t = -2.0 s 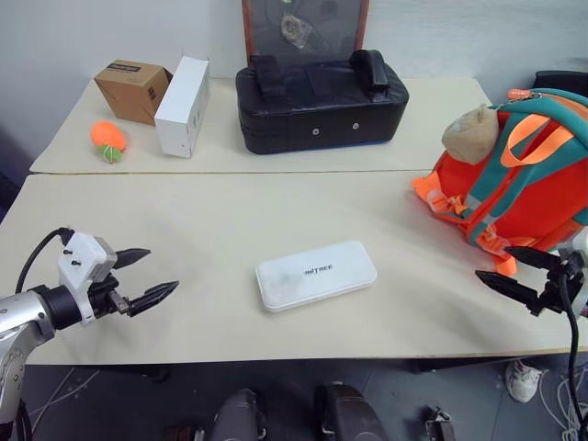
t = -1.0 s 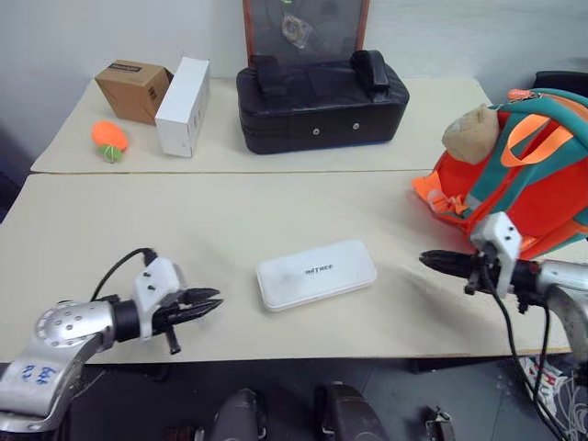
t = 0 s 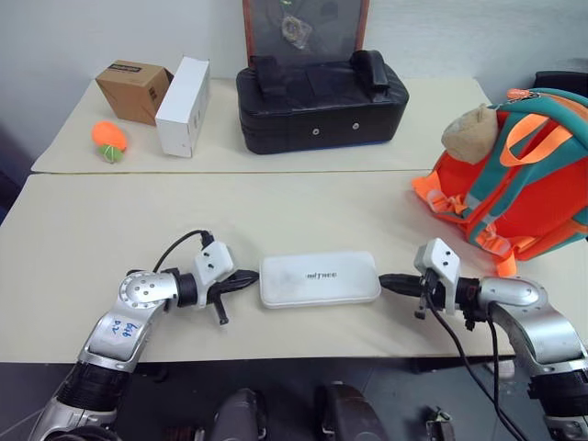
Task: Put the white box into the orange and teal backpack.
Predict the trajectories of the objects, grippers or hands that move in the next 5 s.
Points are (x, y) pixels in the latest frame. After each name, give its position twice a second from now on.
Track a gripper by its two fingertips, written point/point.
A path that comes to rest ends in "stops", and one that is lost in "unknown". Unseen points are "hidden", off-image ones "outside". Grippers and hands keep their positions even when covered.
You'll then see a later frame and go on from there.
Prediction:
white flat box: (320, 279) (320, 279) (322, 279) (323, 277) (324, 273) (325, 270) (323, 265) (277, 210) (255, 192) (248, 189) (241, 186)
orange and teal backpack: (522, 177) (523, 178) (526, 179) (528, 181) (529, 181) (531, 182) (526, 179) (523, 177) (519, 173) (515, 168) (511, 164)
beige plush keychain: (470, 135) (473, 136) (476, 137) (479, 138) (480, 139) (481, 139) (475, 137) (472, 135) (467, 130) (460, 124) (454, 121)
left gripper: (259, 273)/(260, 277) (257, 272)/(259, 273) (257, 269)/(259, 266) (277, 270)/(284, 264) (299, 273)/(306, 266) (313, 272)/(321, 264) (306, 266)/(311, 261) (259, 223)/(263, 216) (241, 209)/(244, 201) (236, 206)/(238, 198) (231, 202)/(233, 195)
right gripper: (379, 277)/(378, 281) (377, 275)/(376, 278) (378, 271)/(377, 274) (379, 274)/(379, 277) (381, 276)/(380, 279) (382, 277)/(381, 280) (380, 284)/(379, 288) (466, 256)/(447, 267) (480, 223)/(454, 233) (463, 188)/(442, 196) (454, 162)/(435, 171)

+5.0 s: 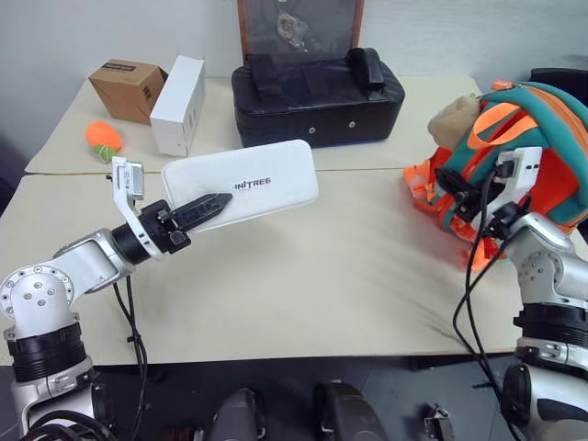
white flat box: (241, 186) (244, 143) (297, 158) (361, 178) (425, 198) hidden hidden hidden hidden hidden hidden
orange and teal backpack: (511, 164) (452, 195) (445, 206) (446, 215) (447, 223) (429, 222) (424, 219) (425, 219) (425, 219) (421, 221) (410, 223)
beige plush keychain: (454, 121) (386, 187) (389, 204) (390, 215) (390, 226) (374, 229) (369, 227) (370, 218) (364, 204) (332, 180) (279, 216)
left gripper: (231, 202)/(233, 195) (234, 162)/(237, 153) (284, 171)/(286, 170) (345, 184)/(346, 192) (407, 196)/(407, 213) (340, 168)/(350, 205) (353, 193)/(359, 248) (359, 199)/(362, 245) (355, 194)/(357, 219) (317, 171)/(318, 188) (268, 208)/(269, 220)
right gripper: (454, 162)/(435, 171) (436, 219)/(416, 243) (440, 237)/(424, 268) (438, 249)/(421, 280) (435, 260)/(418, 291) (424, 258)/(406, 287) (417, 254)/(397, 282) (415, 254)/(395, 280) (415, 254)/(395, 280) (417, 255)/(398, 282) (421, 258)/(401, 287)

